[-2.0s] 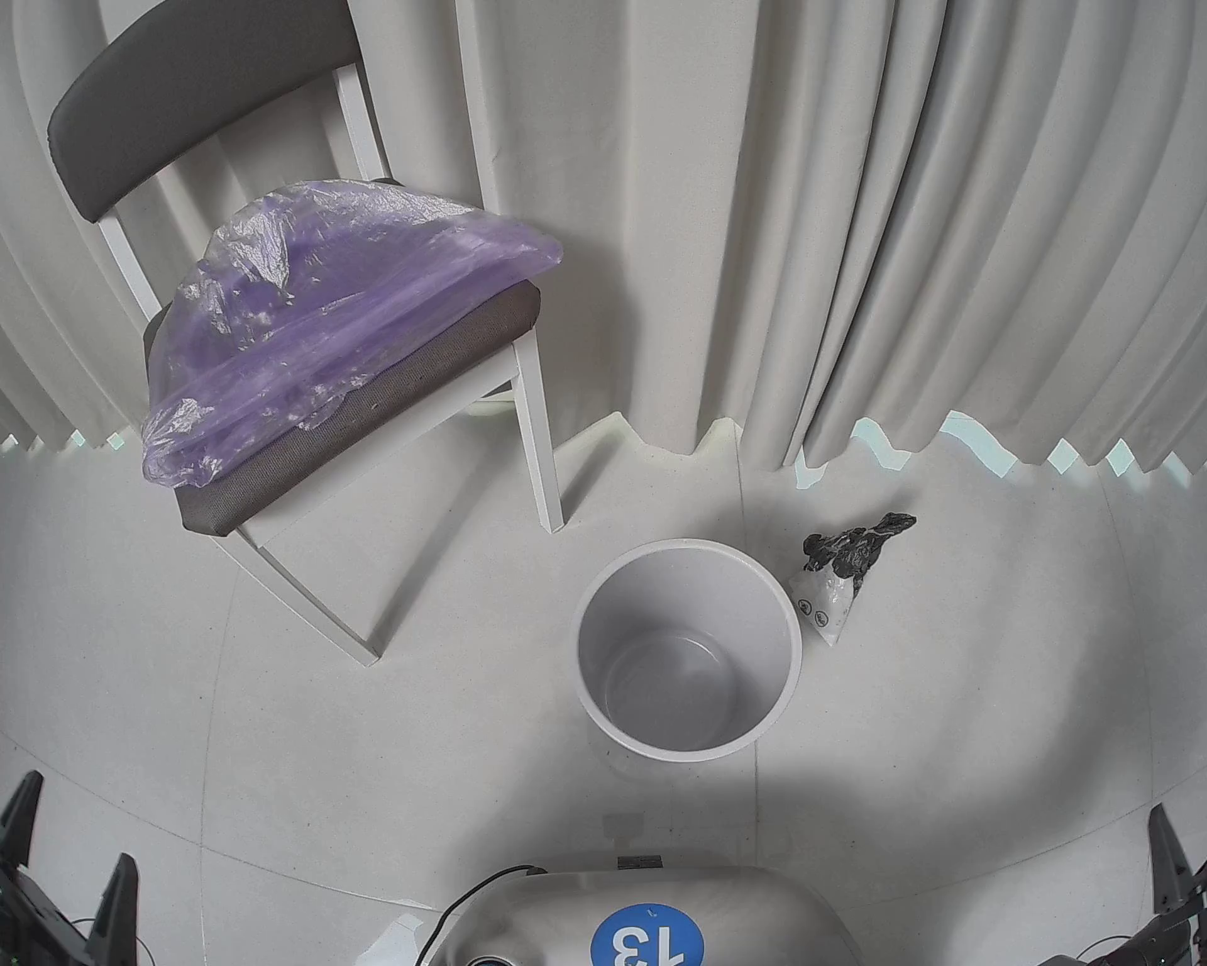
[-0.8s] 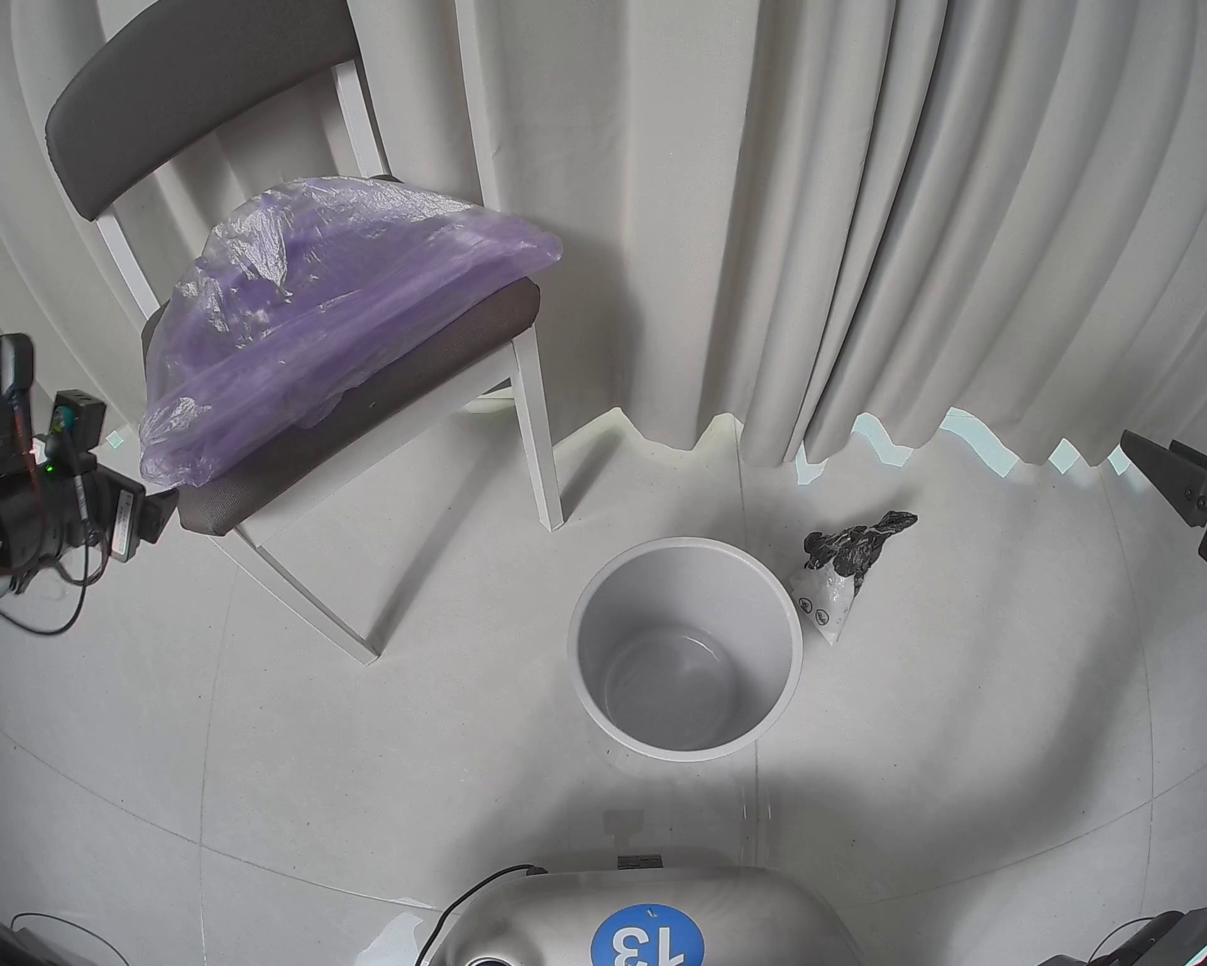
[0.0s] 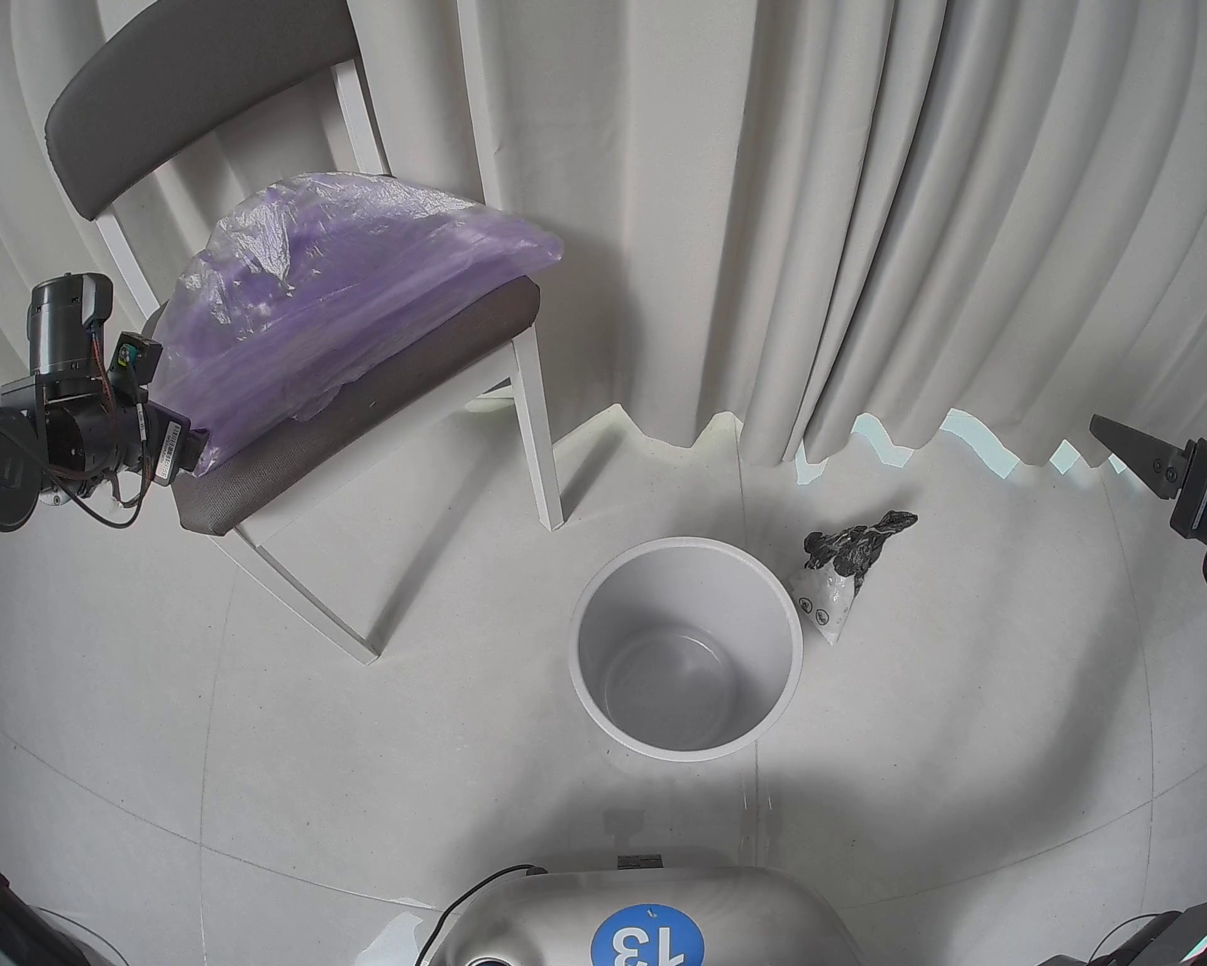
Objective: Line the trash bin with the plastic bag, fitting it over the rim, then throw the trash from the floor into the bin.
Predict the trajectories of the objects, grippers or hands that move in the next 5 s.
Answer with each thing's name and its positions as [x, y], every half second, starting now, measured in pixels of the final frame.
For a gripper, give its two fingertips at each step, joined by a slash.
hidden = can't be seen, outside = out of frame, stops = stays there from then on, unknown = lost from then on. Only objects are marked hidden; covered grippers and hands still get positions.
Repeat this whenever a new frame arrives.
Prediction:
purple plastic bag: [324, 300] [326, 296] [326, 294] [328, 294] [356, 286] [367, 241] [406, 232] [455, 234] [503, 235] [549, 263] [623, 366]
robot's left gripper: [123, 398]/[203, 439] [121, 373]/[203, 413] [158, 399]/[172, 406] [184, 390]/[188, 392] [259, 254]/[264, 255] [291, 78]/[297, 79] outside outside outside outside [494, 165]/[503, 168]
robot's right gripper: [1098, 426]/[1146, 447] [1094, 424]/[1141, 446] [1080, 430]/[1128, 449] [1047, 407]/[1102, 424] [943, 485]/[1014, 478] [860, 502]/[947, 480] [734, 434]/[842, 437] [626, 476]/[739, 485] [666, 500]/[728, 504] [741, 488]/[746, 488] [859, 546]/[864, 546]

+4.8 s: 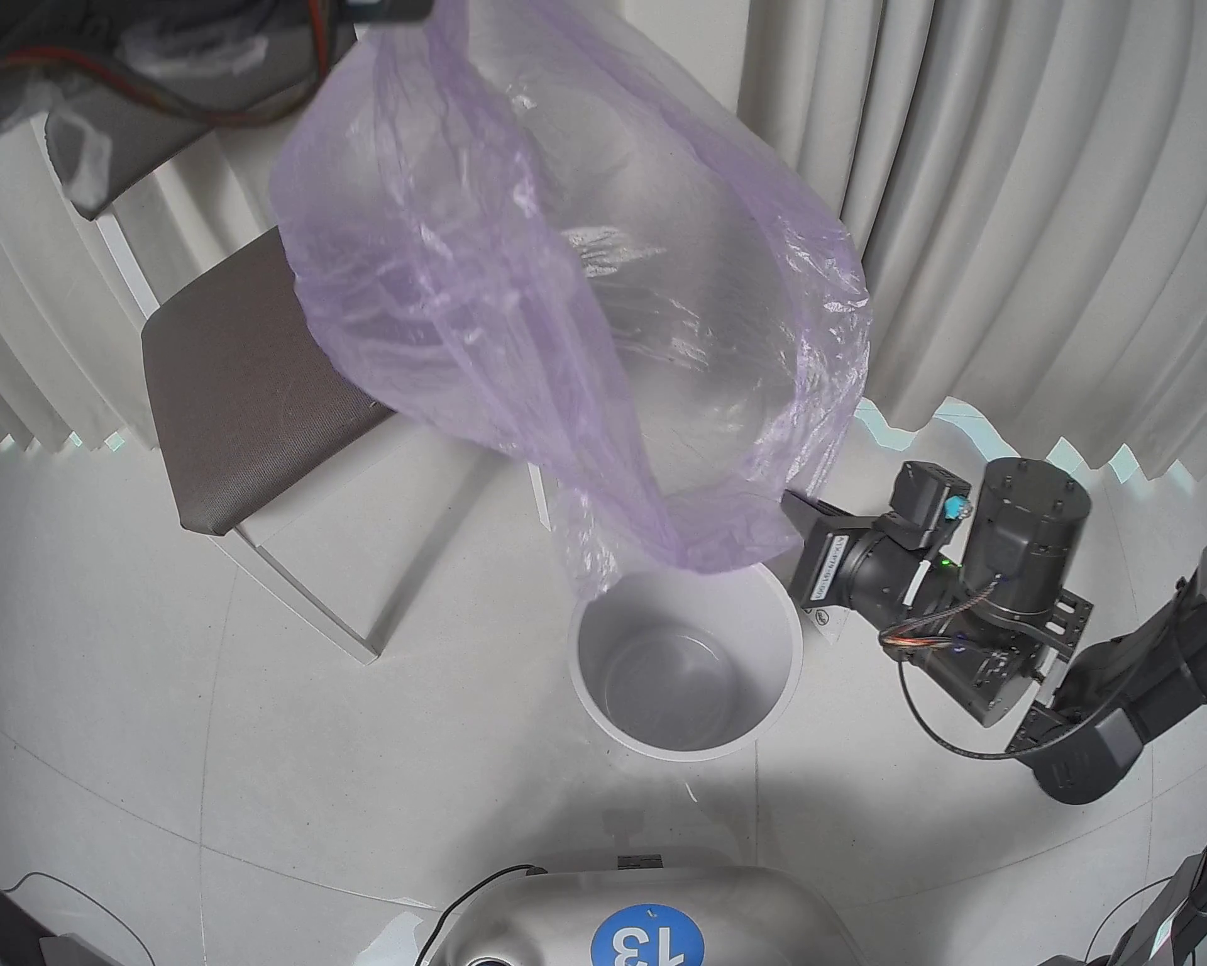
purple plastic bag: [575, 283] [694, 491] [739, 613] [769, 591] [730, 617] [715, 642] [746, 631] [769, 620] [761, 619] [739, 628] [749, 634]
robot's left gripper: [469, 16]/[479, 17] [549, 312]/[558, 314] [667, 430]/[674, 432] [742, 521]/[750, 522] [743, 535]/[750, 536] [754, 520]/[761, 521] [834, 485]/[840, 485] [835, 527]/[840, 528] [815, 556]/[819, 556] [804, 553]/[808, 553] [760, 559]/[764, 559]
robot's right gripper: [801, 505]/[806, 506] [921, 665]/[925, 663] [931, 613]/[935, 611] [802, 604]/[806, 601] [716, 656]/[721, 652] [751, 650]/[756, 647] [862, 607]/[866, 605] [878, 640]/[882, 638] [857, 670]/[862, 666] [804, 710]/[808, 706] [787, 724]/[791, 720]

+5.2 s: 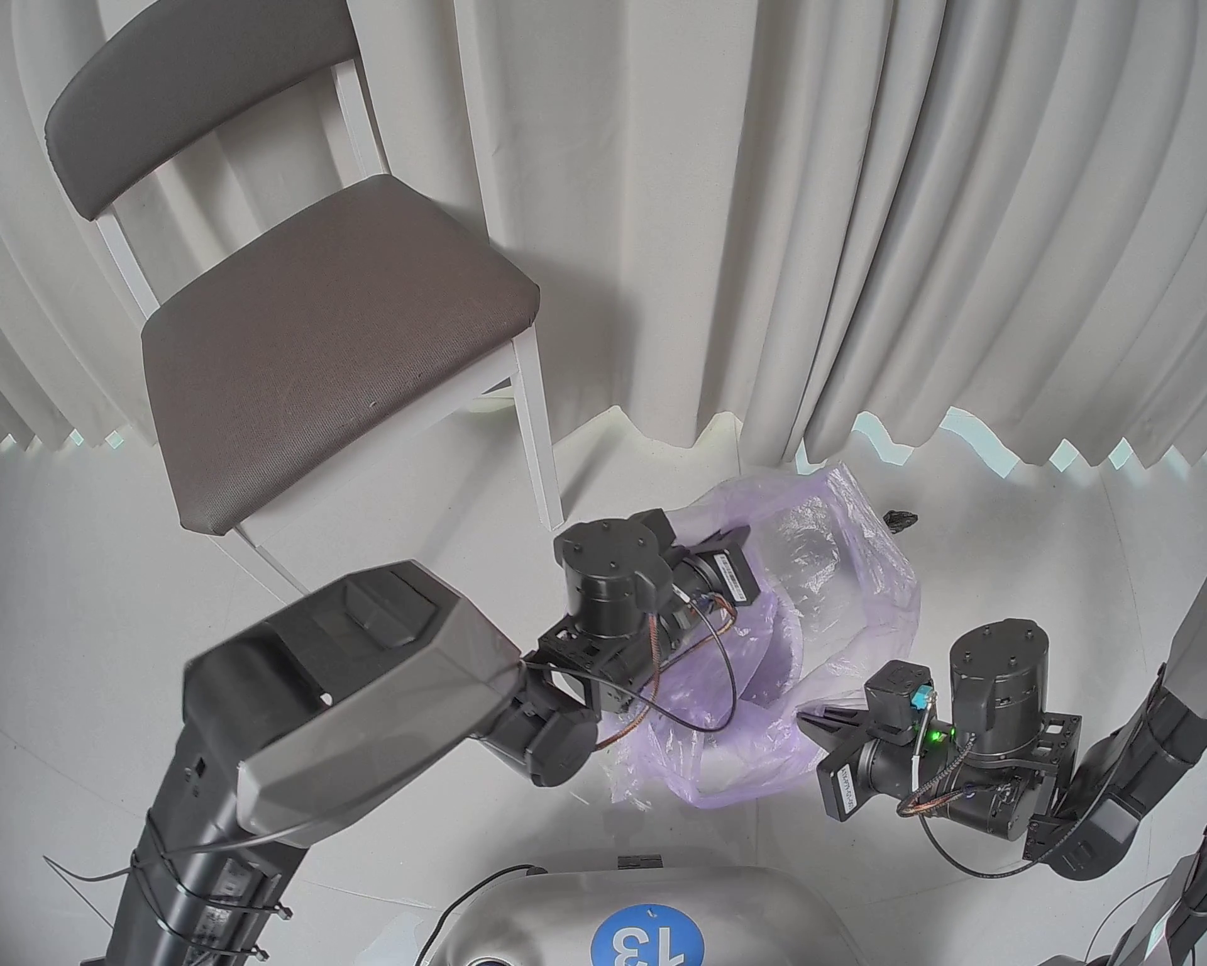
purple plastic bag: [752, 636] [728, 642] [719, 632] [735, 606] [729, 601] [719, 608] [717, 618] [713, 651] [713, 667] [702, 662] [693, 654]
robot's left gripper: [735, 522]/[739, 522] [647, 588]/[652, 587] [612, 652]/[616, 652] [698, 655]/[702, 656] [677, 608]/[681, 608] [651, 596]/[655, 596] [562, 606]/[567, 607] [526, 662]/[530, 664] [531, 695]/[535, 697] [521, 661]/[526, 662] [523, 620]/[527, 621]
robot's right gripper: [806, 722]/[810, 719] [831, 664]/[835, 661] [816, 571]/[820, 569] [777, 496]/[781, 494] [752, 541]/[757, 539] [792, 600]/[797, 597] [847, 631]/[851, 629] [863, 670]/[866, 668] [872, 712]/[876, 709] [840, 697]/[844, 694] [814, 678]/[817, 675]

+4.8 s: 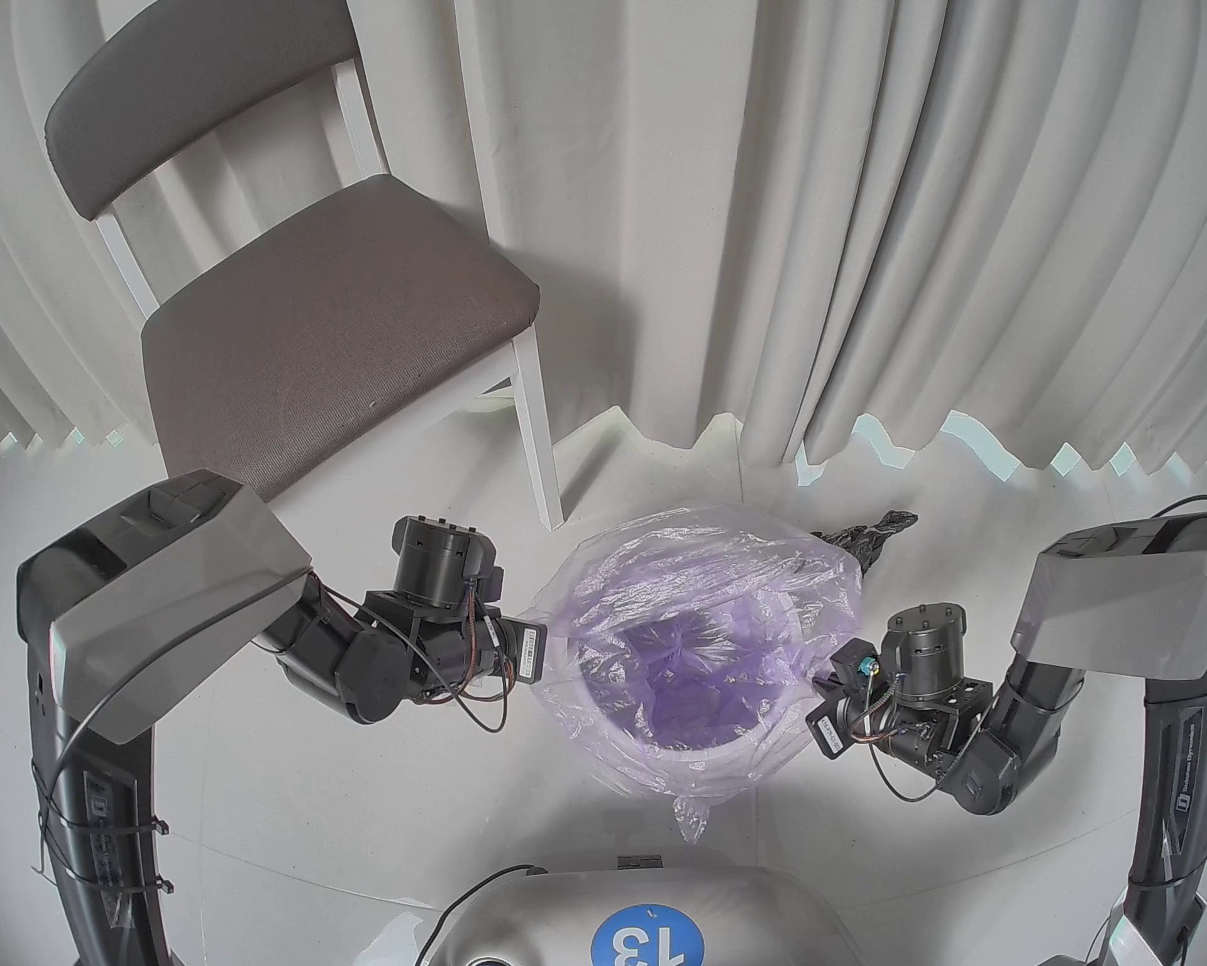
robot's left gripper: [526, 631]/[530, 632] [528, 612]/[532, 613] [531, 602]/[535, 602] [510, 607]/[552, 613] [457, 601]/[549, 621] [466, 523]/[565, 561] [522, 477]/[616, 536] [592, 517]/[670, 595] [591, 549]/[663, 625] [584, 532]/[653, 609] [585, 527]/[654, 600]
robot's right gripper: [816, 684]/[819, 682] [807, 704]/[854, 667] [841, 701]/[920, 639] [858, 631]/[944, 570] [886, 613]/[975, 570] [961, 572]/[1038, 533] [930, 560]/[1010, 523] [940, 579]/[1020, 532] [980, 537]/[1051, 497] [977, 534]/[1049, 495] [942, 564]/[1015, 517]

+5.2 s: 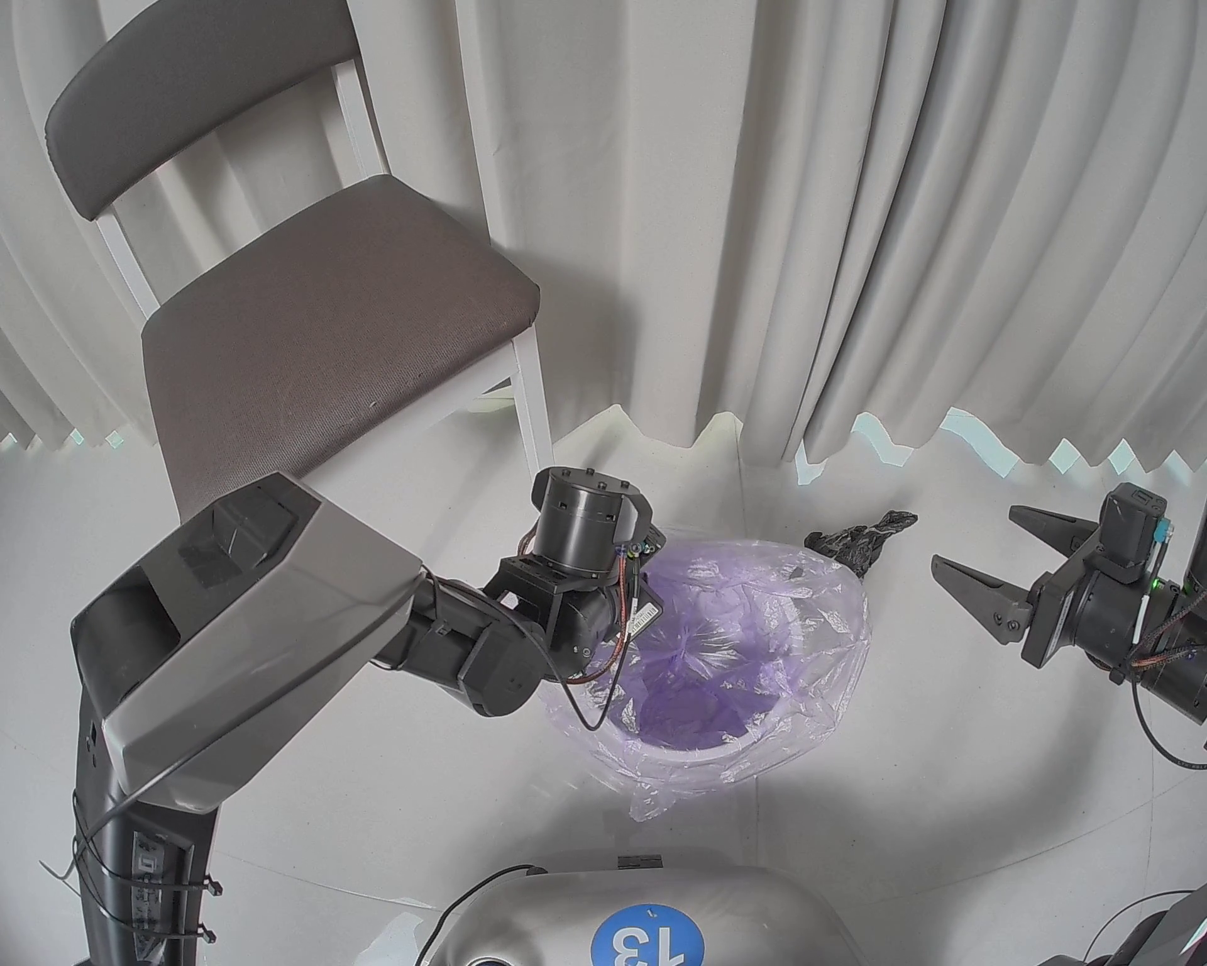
purple plastic bag: [700, 662] [703, 645] [703, 638] stops
robot's left gripper: [611, 547]/[634, 571] [631, 510]/[635, 513] [618, 483]/[622, 485] [615, 487]/[619, 489] [600, 468]/[657, 493] [582, 451]/[675, 483] [538, 494]/[638, 525] [498, 539]/[598, 566] [507, 557]/[609, 573] [495, 555]/[596, 573] [499, 565]/[593, 577]
robot's right gripper: [939, 566]/[1013, 520] [938, 565]/[1012, 520] [946, 534]/[1014, 505] [942, 521]/[1010, 503] [926, 537]/[994, 516] [924, 536]/[989, 515] [884, 562]/[949, 538] [815, 595]/[884, 569] [782, 629]/[854, 608] [768, 570]/[845, 560] [764, 560]/[839, 556]

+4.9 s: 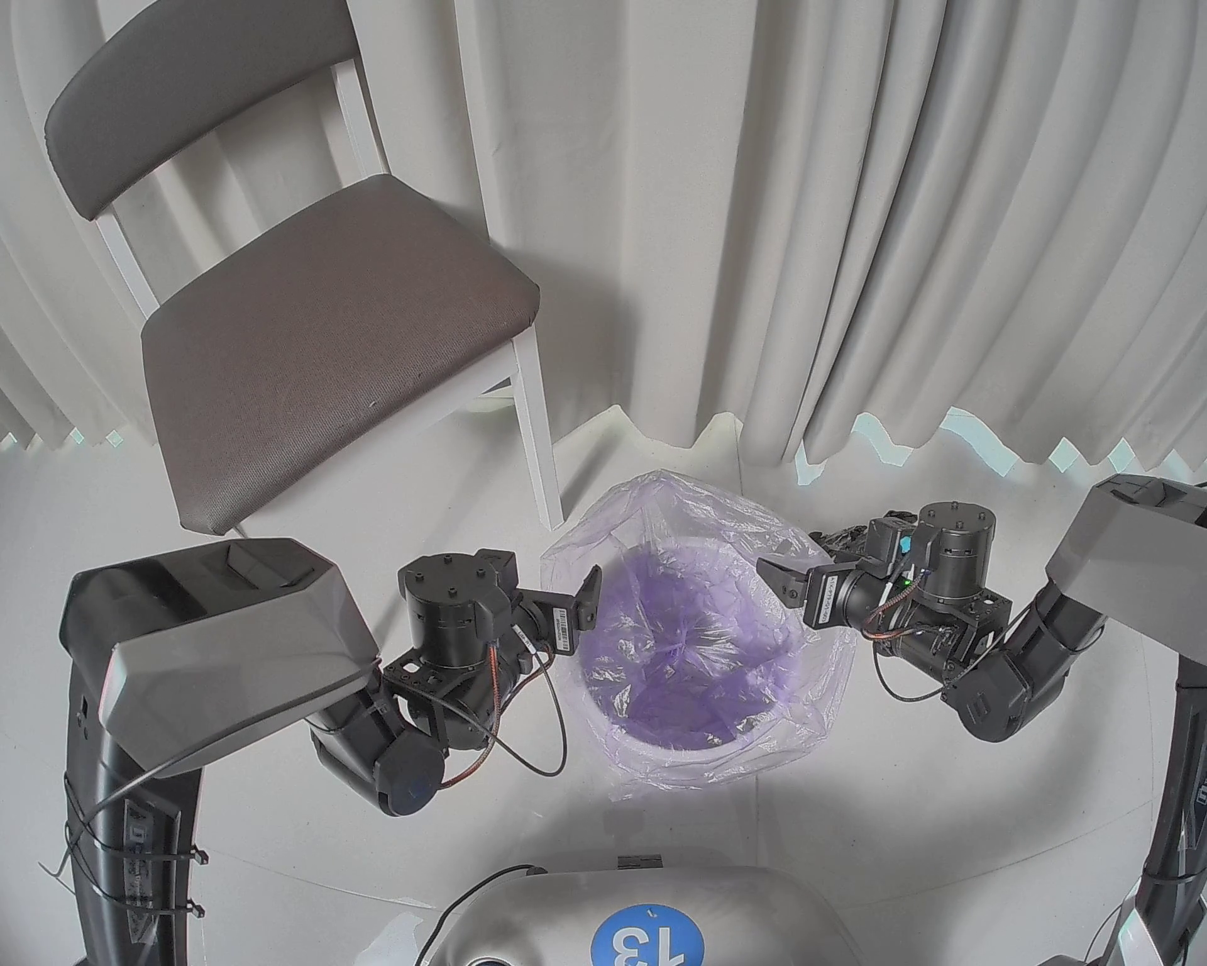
purple plastic bag: [700, 634] [698, 632] [696, 628] [694, 628] [695, 653] [694, 669] stops
robot's left gripper: [499, 565]/[595, 578] [480, 567]/[568, 573] [474, 569]/[559, 569] [479, 564]/[560, 560] [482, 597]/[562, 595] [487, 617]/[565, 617] [481, 612]/[559, 613] [455, 578]/[535, 582] [462, 583]/[543, 589] [470, 624]/[550, 644] [480, 638]/[560, 660]
robot's right gripper: [762, 562]/[838, 557] [772, 552]/[846, 551] [776, 530]/[848, 536] [777, 530]/[846, 543] [777, 553]/[845, 565] [772, 574]/[838, 587] [766, 587]/[831, 599] [804, 569]/[869, 581] [800, 580]/[867, 586] [829, 627]/[898, 608] [802, 647]/[870, 629]

